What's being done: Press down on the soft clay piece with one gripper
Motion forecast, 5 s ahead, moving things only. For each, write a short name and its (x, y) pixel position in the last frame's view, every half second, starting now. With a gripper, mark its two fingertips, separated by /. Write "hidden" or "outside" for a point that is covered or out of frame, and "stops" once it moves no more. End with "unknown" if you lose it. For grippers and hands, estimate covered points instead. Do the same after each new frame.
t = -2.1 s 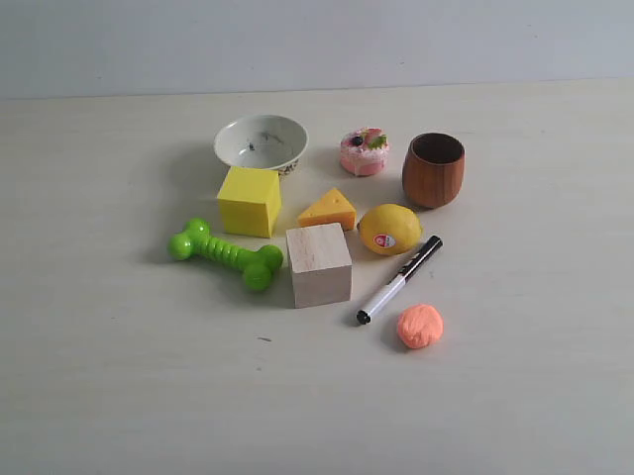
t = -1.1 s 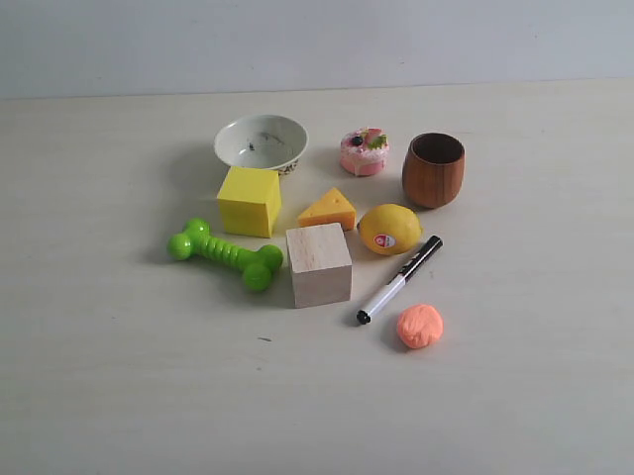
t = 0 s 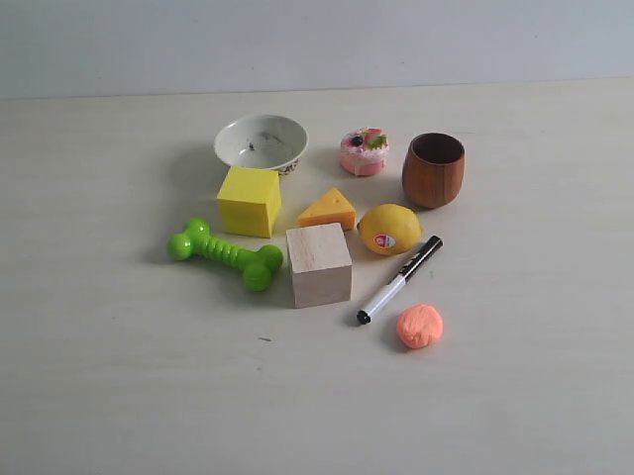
robot's right gripper: outside outside outside outside (505, 155)/(505, 154) (475, 259)/(475, 259) (452, 256)/(452, 256) (442, 276)/(442, 276) (426, 320)/(427, 320) (417, 300)/(418, 300) (430, 320)/(430, 320)

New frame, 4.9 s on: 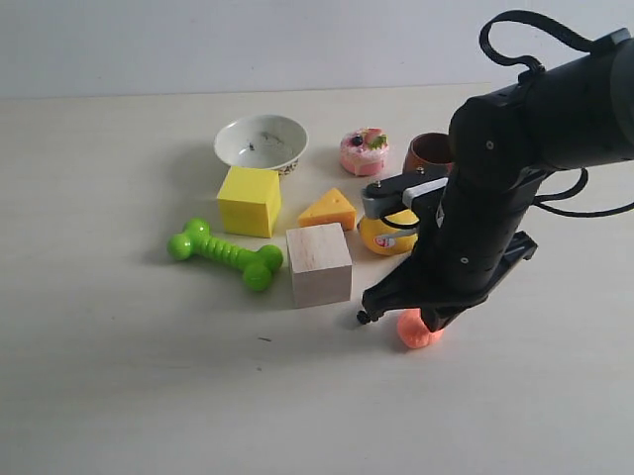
robot's right gripper: (431, 322)/(432, 322) (422, 315)/(422, 315) (420, 317)/(420, 317) (418, 317)/(419, 317) (420, 327)/(421, 327) (420, 329)/(420, 329) (420, 334)/(421, 334) (418, 325)/(418, 325) (408, 314)/(428, 308) (427, 310)/(428, 310) (416, 230)/(416, 230)

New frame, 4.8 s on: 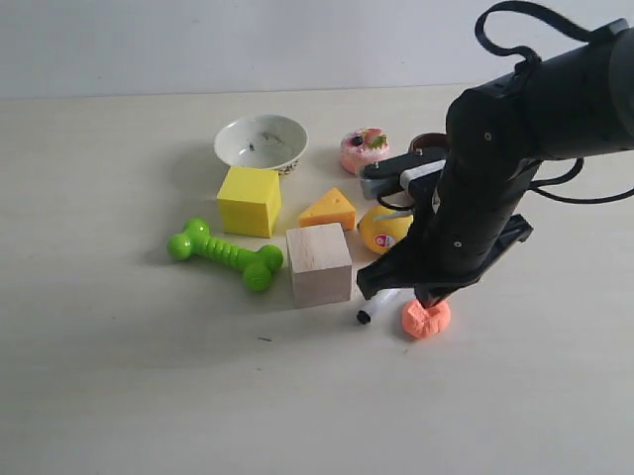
robot's right gripper: (426, 299)/(426, 299) (448, 193)/(448, 193) (511, 125)/(512, 125) (578, 71)/(578, 71) outside outside outside outside outside outside outside

